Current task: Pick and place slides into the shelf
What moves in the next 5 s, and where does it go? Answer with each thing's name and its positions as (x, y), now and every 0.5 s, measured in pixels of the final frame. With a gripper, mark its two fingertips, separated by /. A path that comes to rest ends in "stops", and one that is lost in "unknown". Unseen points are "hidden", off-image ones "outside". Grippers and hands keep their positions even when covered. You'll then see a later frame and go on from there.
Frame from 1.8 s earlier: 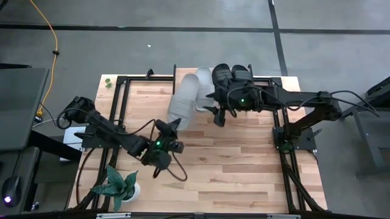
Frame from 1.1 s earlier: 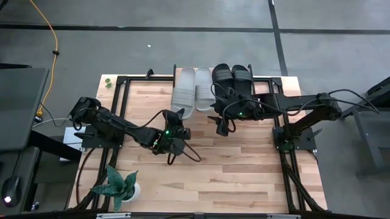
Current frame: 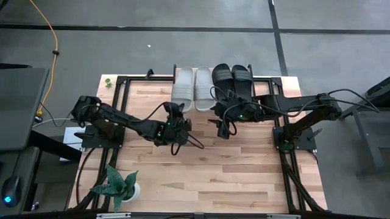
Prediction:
robot's left gripper: (184, 104)/(184, 105) (184, 103)/(184, 104) (189, 105)/(189, 106) (186, 104)/(186, 105) (186, 102)/(186, 103) (187, 103)/(187, 103) (187, 103)/(188, 105) (187, 103)/(188, 107) (187, 103)/(188, 108) (187, 104)/(189, 111) (190, 107)/(192, 114)

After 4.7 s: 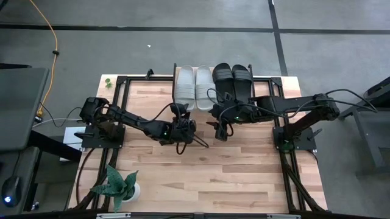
robot's left gripper: (188, 104)/(189, 111) (189, 109)/(191, 116) (182, 112)/(184, 121) (179, 112)/(182, 122) (179, 109)/(182, 118) (180, 109)/(182, 119) (183, 110)/(183, 118) (180, 118)/(180, 118) (167, 115)/(167, 115) (162, 118)/(162, 118) (158, 117)/(158, 117)
robot's right gripper: (206, 123)/(208, 113) (207, 125)/(209, 115) (208, 127)/(210, 117) (216, 126)/(217, 119) (225, 123)/(226, 116) (240, 115)/(240, 111) (248, 121)/(248, 121) (246, 123)/(246, 123) stops

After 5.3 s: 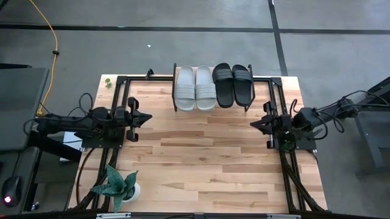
robot's right gripper: (250, 124)/(250, 124) (263, 120)/(263, 120) (268, 120)/(268, 120) (266, 117)/(266, 117) (267, 117)/(267, 117) (262, 117)/(262, 117) (262, 113)/(262, 113) (259, 113)/(259, 113) (257, 114)/(257, 114) (257, 114)/(257, 114) (253, 116)/(253, 116)

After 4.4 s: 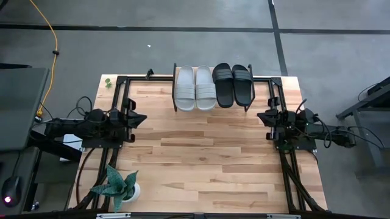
robot's left gripper: (147, 117)/(147, 117) (151, 119)/(151, 119) (154, 120)/(154, 120) (155, 120)/(155, 120) (155, 122)/(155, 122) stops
robot's right gripper: (257, 114)/(257, 114) (253, 115)/(253, 115) (246, 119)/(246, 119) stops

